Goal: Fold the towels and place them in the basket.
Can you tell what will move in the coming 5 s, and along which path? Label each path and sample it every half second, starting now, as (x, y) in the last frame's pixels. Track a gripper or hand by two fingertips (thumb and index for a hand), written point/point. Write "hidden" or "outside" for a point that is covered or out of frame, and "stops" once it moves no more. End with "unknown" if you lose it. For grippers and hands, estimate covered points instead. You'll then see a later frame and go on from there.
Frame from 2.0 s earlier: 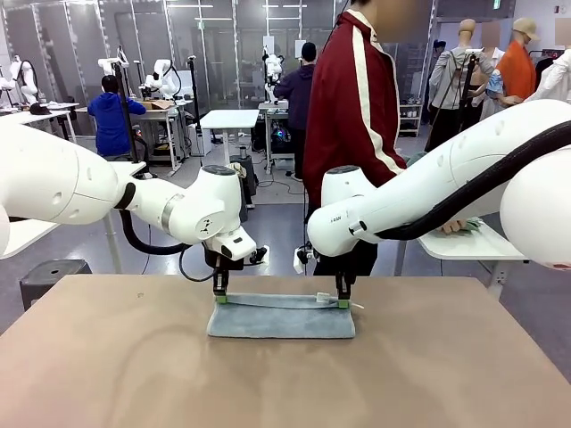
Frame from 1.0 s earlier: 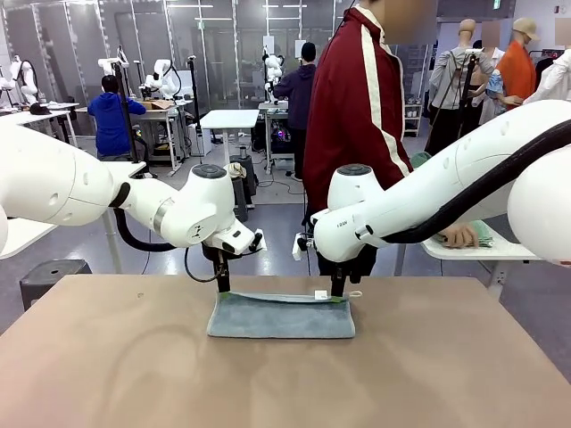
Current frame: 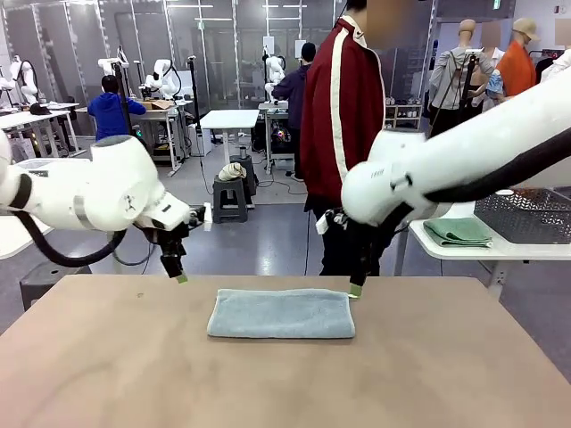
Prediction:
robot's left gripper: (184, 280)/(183, 255) (177, 273)/(184, 246) (186, 278)/(192, 254) (175, 278)/(188, 254) (162, 283)/(176, 262) (160, 285)/(172, 267) stops
robot's right gripper: (366, 271)/(355, 292) (388, 286)/(358, 283) (383, 289)/(350, 283) (386, 291)/(353, 284) (386, 291)/(353, 284) (386, 291)/(353, 284) (376, 294)/(342, 285) (357, 302)/(322, 293) (364, 309)/(329, 300) stops

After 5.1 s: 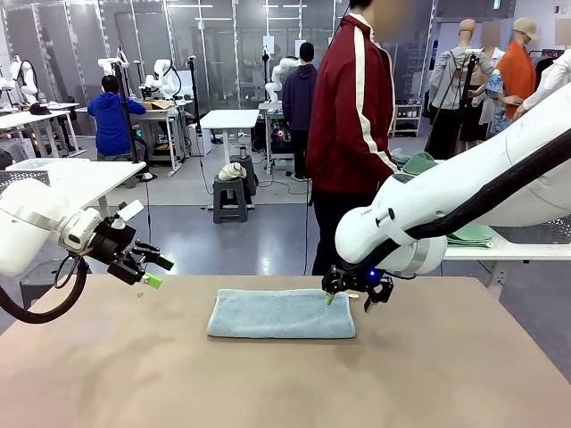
hand on the left: outside (411, 183)/(411, 192) (447, 173)/(450, 181) (438, 178)/(440, 186) (430, 184)/(431, 192) (420, 188)/(420, 196) (406, 185)/(407, 193) (395, 183)/(397, 191) (398, 184)/(399, 192) (401, 185)/(401, 193) (421, 186)/(416, 197)
hand on the right: outside outside outside outside outside (405, 173)/(411, 174) (408, 166)/(416, 164) (411, 162)/(419, 159) (408, 174)/(417, 175) (405, 186)/(415, 190) outside
robot's right gripper: (365, 310)/(330, 302) (363, 314)/(331, 306) (360, 315)/(335, 308) (355, 315)/(339, 312) (350, 315)/(344, 314) (348, 315)/(347, 315) (348, 314)/(348, 314) (346, 303)/(346, 302) (351, 309)/(348, 308) (353, 315)/(346, 314) (349, 314)/(347, 314)

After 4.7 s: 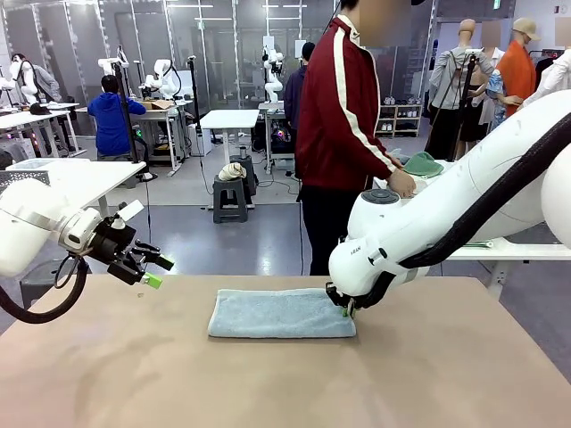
light blue towel: (282, 314) (282, 314) (290, 313) (292, 313) (275, 316) (258, 318) (253, 317) stops
white towel: (403, 185) (403, 186) (406, 187) (407, 188) hidden hidden (473, 219) hidden hidden hidden (463, 228)
hand on the left: (415, 185)/(412, 194) (426, 187)/(419, 199) (424, 186)/(420, 196) (420, 184)/(420, 193) outside outside (483, 221)/(475, 228) (481, 230)/(475, 239) (468, 235)/(464, 243) outside (480, 226)/(482, 233)
robot's right gripper: (350, 314)/(347, 314) (349, 314)/(348, 314) (354, 305)/(353, 305) (350, 291)/(350, 291) (303, 288)/(303, 288) (262, 287)/(261, 287) (236, 289)/(235, 289) (231, 289)/(231, 288) (235, 302)/(224, 297) (241, 296)/(224, 288) (324, 279)/(292, 274)

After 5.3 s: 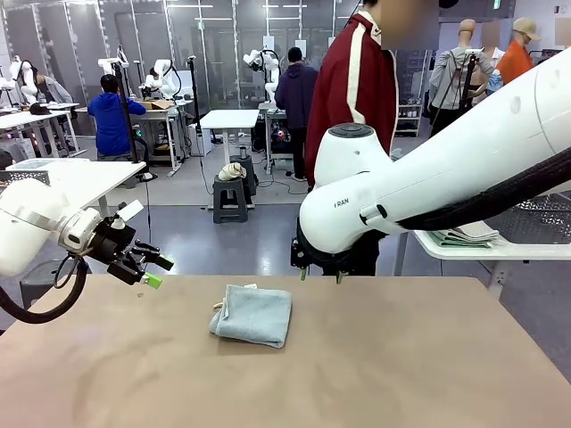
green towel: hidden hidden hidden hidden hidden (426, 163) (425, 162) (426, 149) (405, 164) (381, 182) (348, 197)
hand on the left: outside outside outside (379, 248)/(371, 259) outside (335, 206)/(329, 214) (345, 203)/(339, 211) (352, 202)/(346, 210) (391, 161)/(386, 170) (366, 158)/(363, 169) (336, 156)/(333, 169)
hand on the right: outside outside outside (390, 152)/(396, 150) (405, 157)/(414, 153) (415, 160)/(426, 158) (415, 160)/(427, 158) (423, 136)/(434, 135) (401, 143)/(411, 143) (369, 150)/(377, 154) (334, 157)/(340, 164)
robot's right gripper: (337, 280)/(305, 275) (338, 279)/(305, 274) (337, 279)/(305, 274) (337, 280)/(304, 275) (321, 301)/(290, 292) (305, 331)/(274, 321) (298, 333)/(268, 323) (295, 324)/(266, 313) (293, 322)/(265, 311) (287, 319)/(272, 314) (280, 316)/(280, 316)

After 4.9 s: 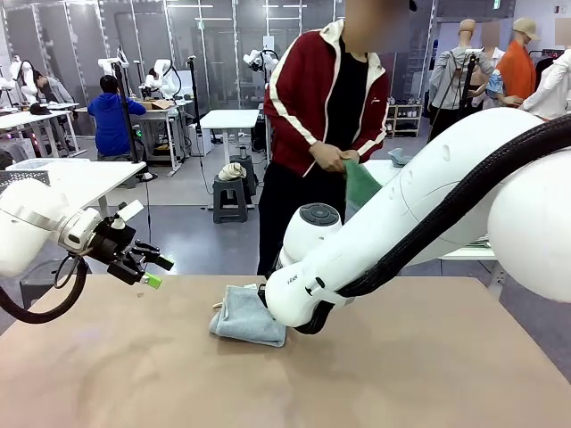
light blue towel: (252, 317) (254, 315) (321, 296) (351, 291) (363, 290) (386, 287) (412, 285) (450, 284) (453, 287) stops
green towel: (362, 196) (289, 202) (268, 199) (283, 204) (291, 223) (292, 240) (289, 254) (269, 258) (265, 259) (275, 262) (285, 265)
hand on the left: (346, 156)/(344, 169) (295, 155)/(290, 173) (263, 162)/(262, 177) (268, 166)/(265, 178) (272, 180)/(269, 189) (265, 199)/(262, 207) (255, 215)/(251, 224) (229, 223)/(225, 232) (230, 223)/(226, 233) (240, 224)/(236, 234) (253, 224)/(248, 234)
hand on the right: (344, 156)/(350, 162) (297, 159)/(300, 169) (270, 159)/(272, 169) (294, 173)/(292, 182) (314, 187)/(313, 195) (322, 205)/(323, 213) (323, 219)/(326, 226) (297, 217)/(299, 226) (296, 221)/(299, 230) (308, 226)/(310, 235) (322, 231)/(325, 240)
robot's right gripper: (280, 317)/(279, 316) (287, 312)/(285, 311) (346, 290)/(345, 290) (378, 283)/(377, 283) (376, 284)/(375, 284) (388, 282)/(386, 282) (440, 280)/(438, 280) (475, 278)/(473, 278) (482, 285)/(469, 284) (496, 262)/(477, 260) (530, 214)/(507, 209)

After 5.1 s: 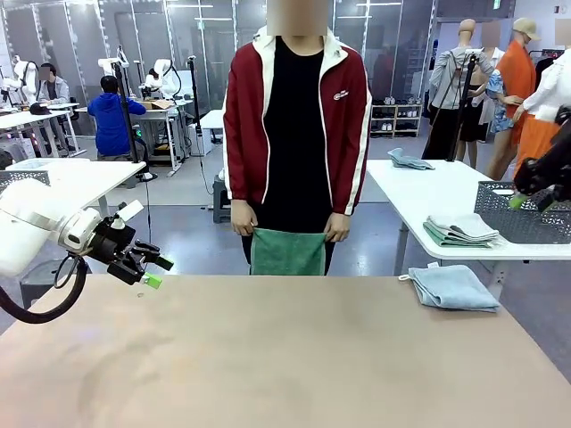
green towel: (287, 266) (291, 269) (288, 276) (276, 254) (269, 237) (272, 313) (263, 365) (254, 359) stops
hand on the left: (256, 224)/(251, 235) (260, 226)/(254, 236) (252, 234)/(248, 244) (231, 209)/(226, 222) (215, 163)/(202, 176) (214, 220)/(198, 236) (208, 296)/(197, 318) (201, 293)/(196, 311) (219, 286)/(215, 299) (253, 275)/(248, 286) (280, 266)/(275, 275)
hand on the right: (325, 232)/(327, 241) (332, 237)/(333, 246) (329, 242)/(329, 251) (327, 214)/(328, 224) (336, 168)/(343, 182) (335, 226)/(340, 243) (319, 305)/(317, 320) (315, 299)/(314, 312) (317, 276)/(319, 287) (324, 242)/(330, 252) (330, 214)/(338, 224)
robot's right gripper: (540, 212)/(516, 206) (569, 210)/(544, 205) stops

